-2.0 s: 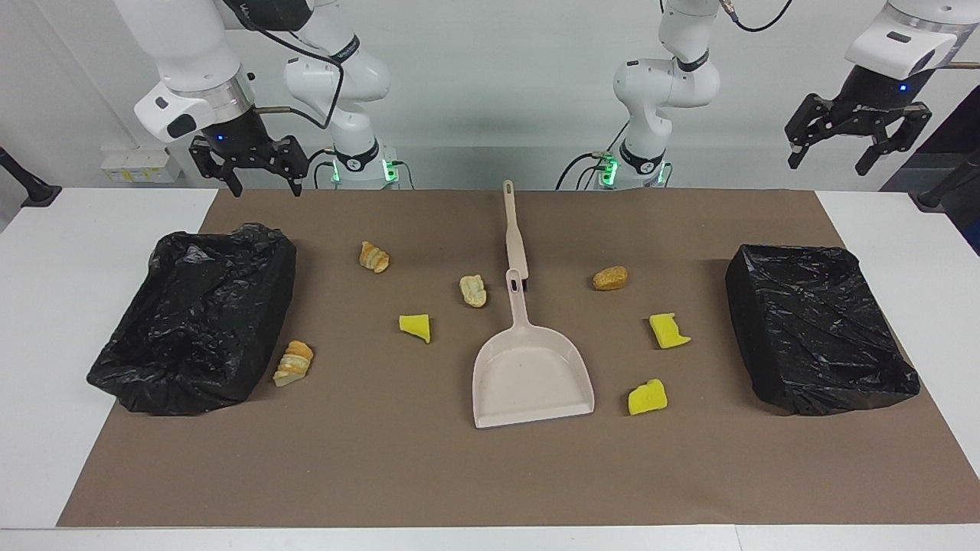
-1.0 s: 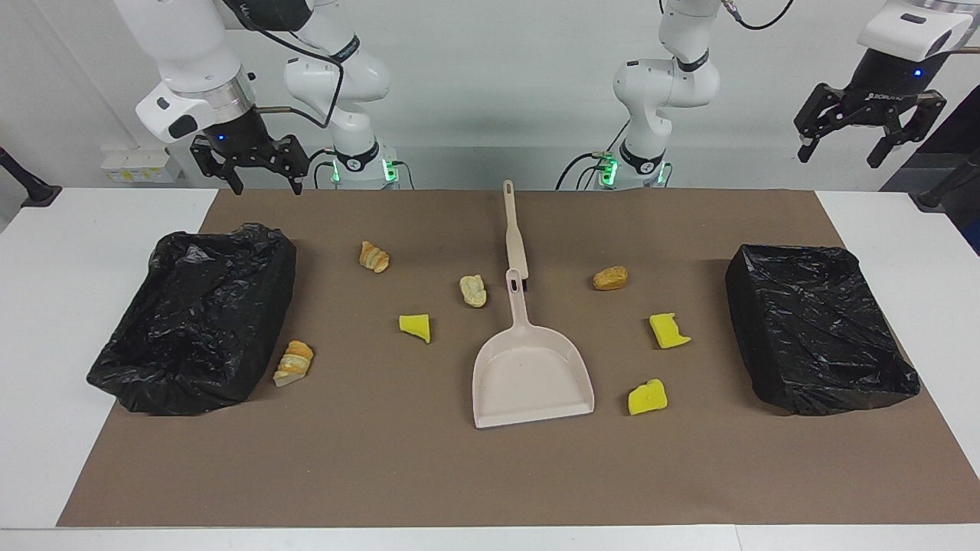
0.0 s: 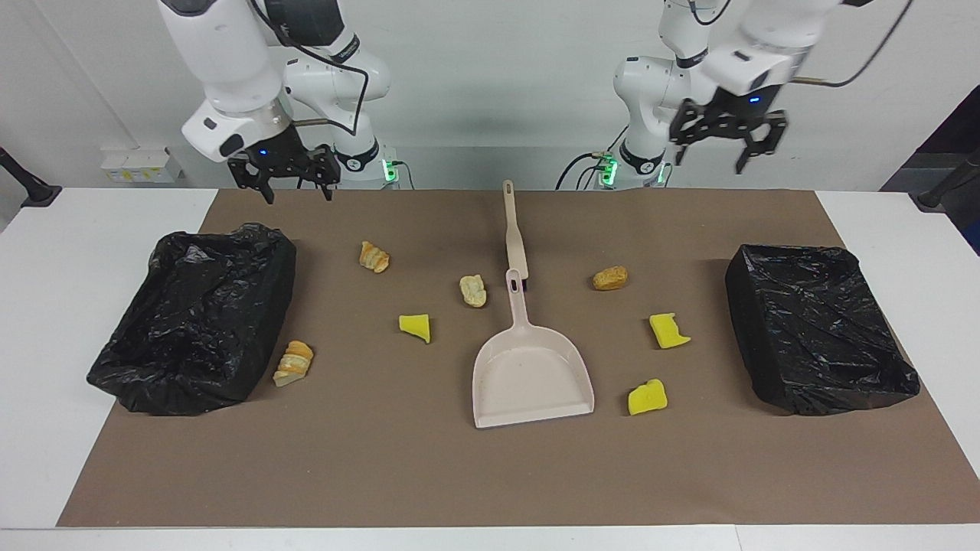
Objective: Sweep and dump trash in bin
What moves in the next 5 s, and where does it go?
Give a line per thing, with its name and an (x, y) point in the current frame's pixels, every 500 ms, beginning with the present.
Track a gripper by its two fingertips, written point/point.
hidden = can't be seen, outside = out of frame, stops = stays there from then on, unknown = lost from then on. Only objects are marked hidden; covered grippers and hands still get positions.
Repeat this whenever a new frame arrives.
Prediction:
beige dustpan: (531, 367) (531, 367) (531, 367) (531, 367) (531, 368) (531, 369) (516, 379) (504, 383) (518, 350) (513, 320) (521, 317)
beige hand brush: (514, 234) (514, 234) (514, 234) hidden hidden hidden hidden (632, 273) (683, 295) (706, 319) (694, 323)
robot's left gripper: (680, 163)/(736, 170) (554, 180)/(599, 184) (498, 193)/(536, 197) (495, 208)/(530, 211) (496, 206)/(526, 209) (508, 208)/(519, 209) (544, 206)/(555, 206) (618, 228)/(630, 227) (671, 247)/(683, 245) (676, 273)/(688, 271) (682, 278)/(694, 276)
robot's right gripper: (273, 200)/(327, 198) (347, 241)/(398, 237) (432, 265)/(478, 260) (487, 279)/(531, 275) (491, 294)/(526, 292) (494, 295)/(519, 293) (499, 300)/(514, 299) (473, 305)/(489, 302) (450, 289)/(463, 281) (438, 293)/(442, 281) (452, 308)/(453, 295)

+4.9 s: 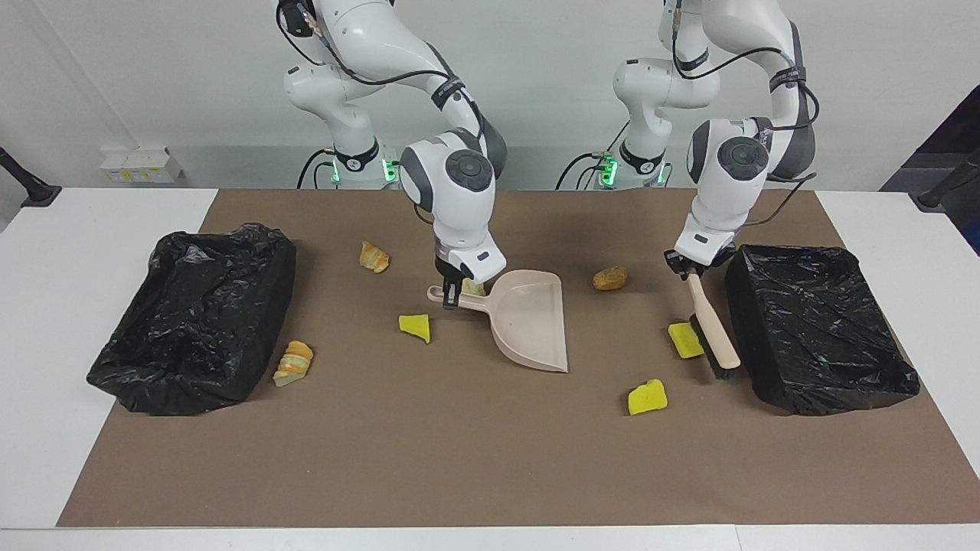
beige hand brush: (712, 324) (635, 316) (608, 292) (605, 261) (618, 241) (615, 252) (585, 281) (554, 286) (571, 297) (653, 340) (700, 373)
notched yellow sponge piece: (686, 340) (612, 328) (585, 323) (579, 322) (577, 321) (577, 321) (566, 331) (546, 342) (538, 342) (542, 346) (545, 349)
brown bread roll: (609, 279) (609, 279) (609, 279) (609, 279) (609, 279) (602, 285) (573, 303) (533, 320) (515, 322) (518, 312) (519, 306)
robot's left gripper: (684, 277)/(696, 275) (628, 272)/(640, 272) (562, 250)/(574, 251) (577, 209)/(589, 209) (589, 199)/(598, 193) (574, 218)/(581, 212) (554, 253)/(563, 248) (525, 244)/(536, 244) (557, 244)/(568, 246) (661, 288)/(674, 291) (711, 321)/(725, 325)

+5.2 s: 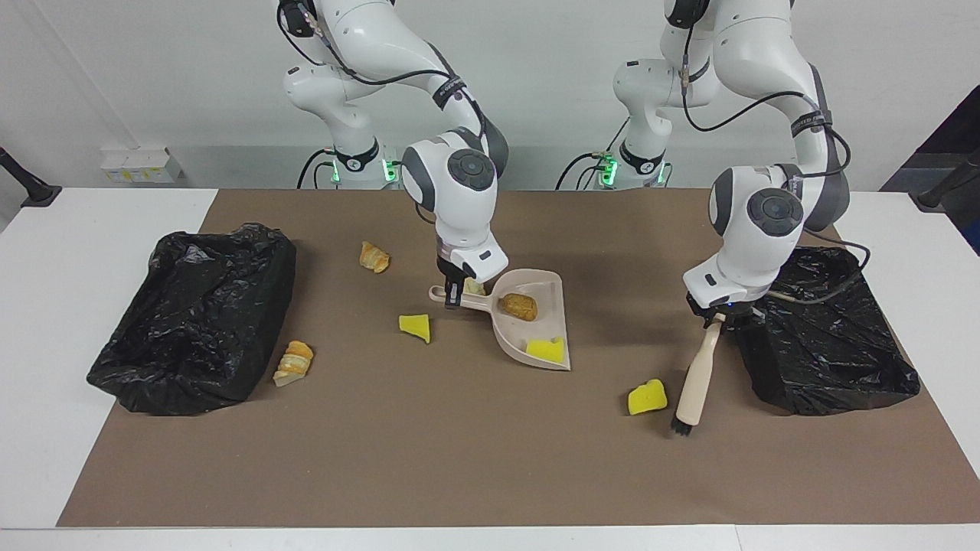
beige dustpan: (522, 315) (522, 315) (522, 315) (517, 319) (506, 320) (489, 317) (456, 312) (392, 316) (322, 308) (220, 298) (144, 284)
beige hand brush: (697, 378) (665, 371) (615, 334) (566, 306) (579, 300) (593, 298) (569, 276) (537, 238) (519, 229) stops
notched yellow sponge piece: (545, 349) (545, 349) (544, 350) (510, 325) (508, 315) (494, 315) (460, 309) (398, 313) (328, 305) (227, 297) (151, 282)
yellow and green sponge piece: (648, 398) (625, 386) (578, 358) (534, 323) (537, 303) (520, 299) (490, 291) (433, 296) (365, 287) (269, 282) (197, 274)
brown bread roll: (519, 306) (519, 306) (519, 306) (510, 300) (501, 294) (485, 290) (453, 282) (396, 283) (329, 275) (234, 268) (165, 253)
robot's left gripper: (708, 325)/(721, 330) (685, 322)/(697, 328) (638, 292)/(649, 298) (574, 259)/(584, 264) (581, 256)/(592, 257) (580, 255)/(592, 254) (548, 238)/(559, 237) (517, 203)/(528, 202) (502, 194)/(512, 193) stops
robot's right gripper: (451, 308)/(452, 296) (450, 308)/(452, 296) (450, 309)/(451, 296) (447, 310)/(449, 297) (432, 316)/(433, 303) (417, 319)/(418, 305) (368, 309)/(370, 294) (298, 307)/(304, 292) (228, 300)/(236, 285) (111, 281)/(121, 267) (28, 251)/(40, 236)

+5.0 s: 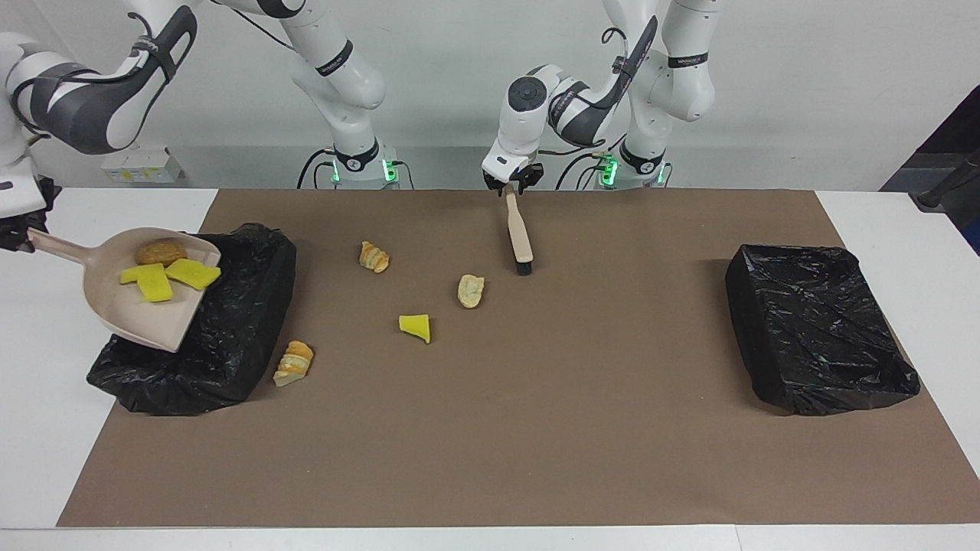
beige dustpan: (139, 283) (124, 279) (123, 262) (117, 245) (120, 235) (179, 232) (250, 250) (312, 273) (359, 311) (419, 343) (475, 362)
notched yellow sponge piece: (147, 282) (152, 279) (162, 273) (179, 275) (181, 276) (183, 283) stops
yellow and green sponge piece: (193, 274) (194, 281) (194, 278) (194, 281) (195, 283) (228, 297) (236, 300) stops
brown bread roll: (161, 253) (195, 259) (236, 254) (237, 258) (237, 259) (237, 259) hidden (237, 259) stops
robot's left gripper: (498, 194)/(517, 193) (497, 205)/(534, 205) (559, 244)/(603, 245) (650, 228)/(706, 231) (761, 186)/(825, 190) (783, 177)/(848, 183) (785, 173)/(850, 179) (784, 172)/(849, 178) (782, 171)/(847, 177) (782, 176)/(846, 182) (776, 175)/(837, 177)
robot's right gripper: (25, 249)/(37, 234) (12, 242)/(23, 227) (9, 223)/(17, 207) (9, 203)/(16, 185) (15, 183)/(23, 166) (71, 181)/(80, 165) (151, 200)/(162, 186) (226, 216)/(238, 204) (290, 247)/(305, 238) (375, 271)/(390, 266) (463, 279)/(479, 278)

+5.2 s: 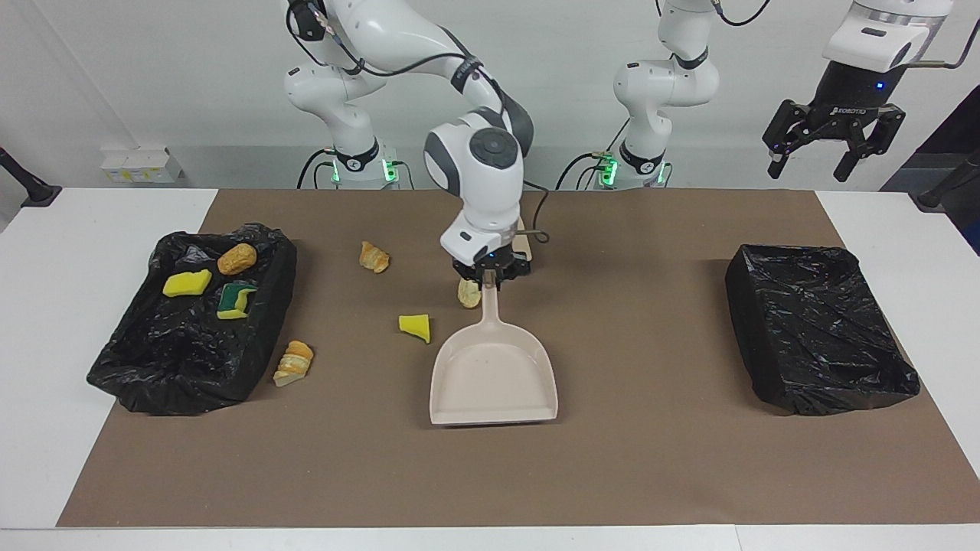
beige dustpan: (493, 367) (512, 379) (514, 381) (514, 381) (514, 381) (514, 381) (514, 381) (514, 381) (510, 383) stops
beige hand brush: (516, 227) hidden (516, 227) (516, 227) (516, 227) (516, 227) hidden (482, 225) (412, 242) (355, 264) (327, 280)
robot's left gripper: (777, 175)/(839, 177) (778, 173)/(839, 175) (776, 172)/(836, 174) (722, 206)/(783, 212) (607, 256)/(662, 263) (515, 294)/(562, 299) (498, 310)/(541, 313) (493, 322)/(527, 325) (508, 329)/(522, 330) (513, 328)/(527, 330) (503, 328)/(531, 333)
robot's right gripper: (482, 290)/(497, 290) (496, 308)/(525, 308) (485, 256)/(529, 256) (491, 210)/(530, 207) (490, 188)/(522, 184) (495, 199)/(520, 197) (501, 199)/(511, 199) (474, 193)/(484, 193) (416, 198)/(427, 200) (361, 220)/(372, 224) (335, 230)/(346, 233)

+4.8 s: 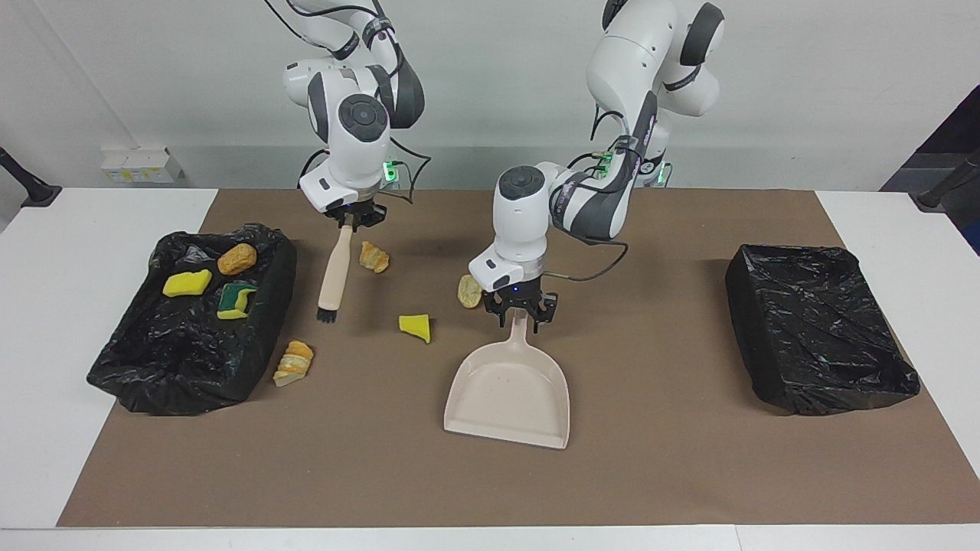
beige dustpan: (508, 386) (502, 389) (521, 380) (552, 363) (561, 340) (588, 327) (582, 313) (571, 305) stops
beige hand brush: (335, 272) (314, 293) (286, 317) (317, 323) (376, 315) (359, 312) (347, 326) (394, 324) (454, 308) (513, 306) (513, 303)
striped croissant piece: (292, 363) (292, 363) (292, 363) (305, 361) (365, 350) (387, 345) (389, 344) (413, 335) (471, 318) (544, 319) (557, 320)
small yellow sponge wedge: (415, 326) (415, 326) (415, 326) (415, 326) (415, 326) (422, 325) (423, 324) (438, 319) (493, 302) (551, 290) (562, 288)
pale bread piece: (470, 289) (470, 289) (470, 289) (470, 289) (470, 289) (470, 289) (470, 289) (470, 289) (484, 282) (520, 279) (529, 284)
robot's left gripper: (505, 325)/(534, 330) (514, 334)/(528, 338) (548, 324)/(561, 331) (602, 321)/(611, 332) (611, 313)/(616, 325) (639, 315)/(642, 326) (633, 305)/(634, 316) (618, 294)/(620, 305) stops
robot's right gripper: (343, 226)/(354, 229) (322, 244)/(334, 247) (293, 272)/(305, 274) (312, 282)/(324, 284) (378, 268)/(389, 268) (357, 262)/(369, 261) (338, 281)/(349, 280) (388, 283)/(399, 283) (444, 269)/(454, 268) (505, 265)/(515, 264) (519, 262)/(530, 260)

